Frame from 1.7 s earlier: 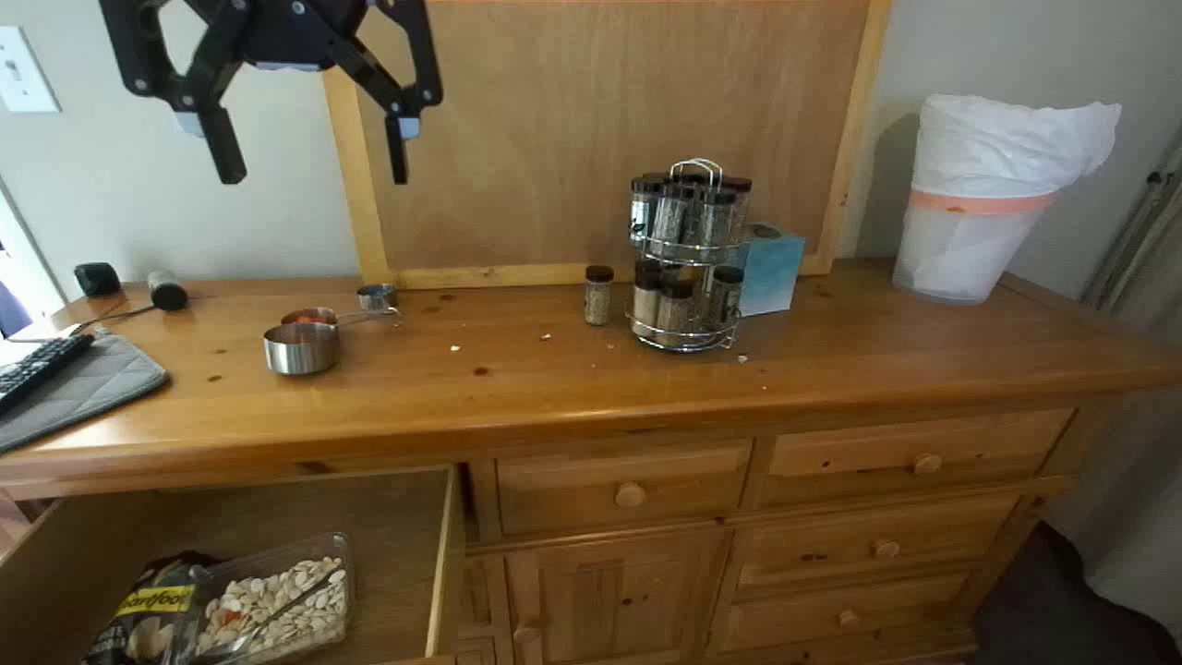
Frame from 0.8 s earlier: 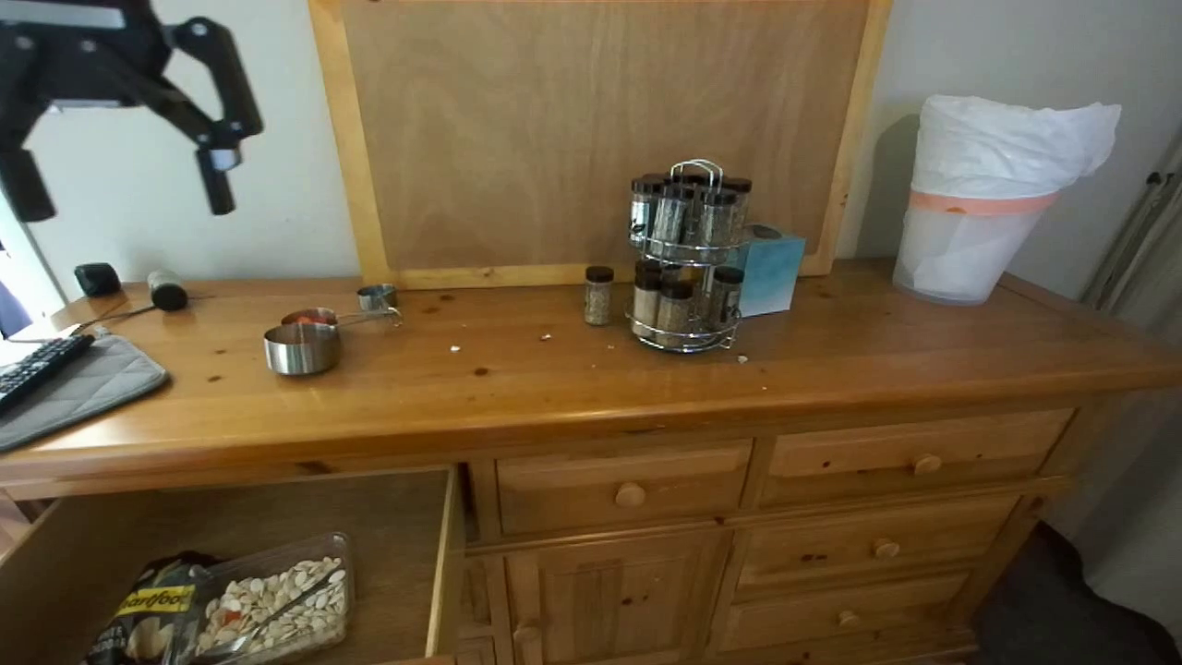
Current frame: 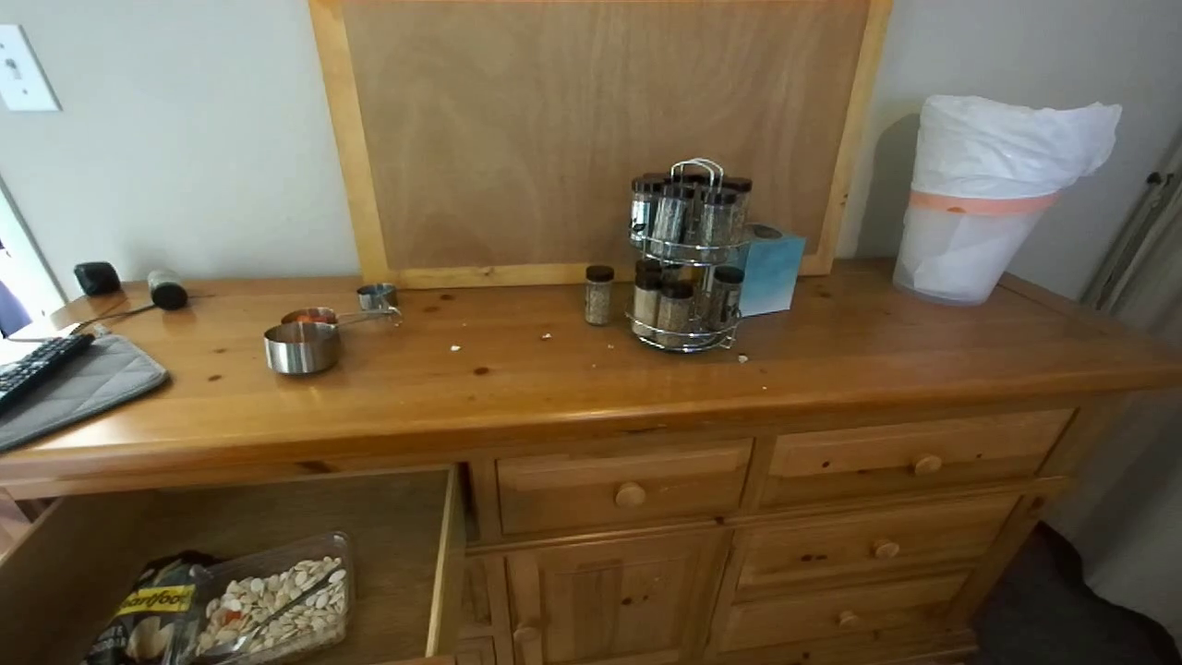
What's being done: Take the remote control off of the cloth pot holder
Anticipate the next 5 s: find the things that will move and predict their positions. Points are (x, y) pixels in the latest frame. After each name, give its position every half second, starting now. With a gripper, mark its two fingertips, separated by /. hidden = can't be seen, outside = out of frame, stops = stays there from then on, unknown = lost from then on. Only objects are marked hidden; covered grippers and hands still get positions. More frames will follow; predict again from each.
gripper: outside outside outside outside outside outside outside (20, 375)/outside (44, 370)/outside (52, 373)/outside (54, 369)/(20, 368)

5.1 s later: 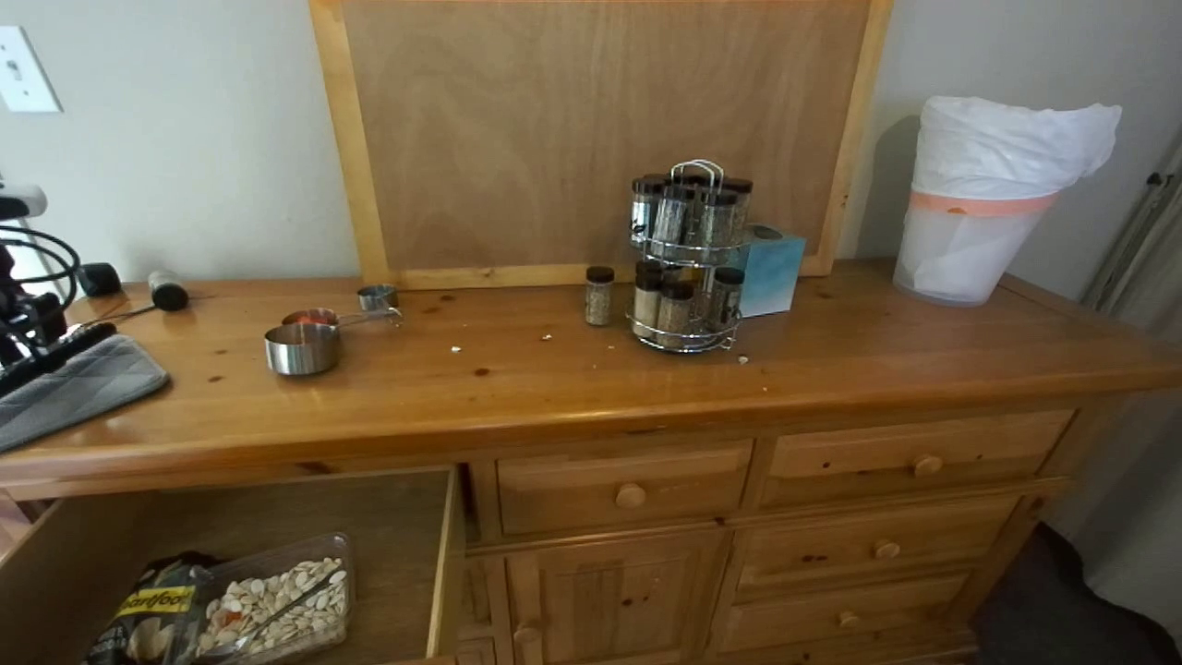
black remote control: (39, 366) (88, 305) (212, 255) (249, 242) (280, 238) (321, 257) (404, 292) (476, 313) (500, 331) stops
gripper: (57, 365)/(23, 364) (107, 305)/(75, 301) (239, 254)/(206, 255) (298, 234)/(263, 238) (296, 234)/(261, 238) (345, 255)/(310, 257) (427, 292)/(394, 293) (495, 314)/(465, 315) (516, 332)/(487, 333) (527, 313)/(478, 316) (504, 252)/(443, 253)

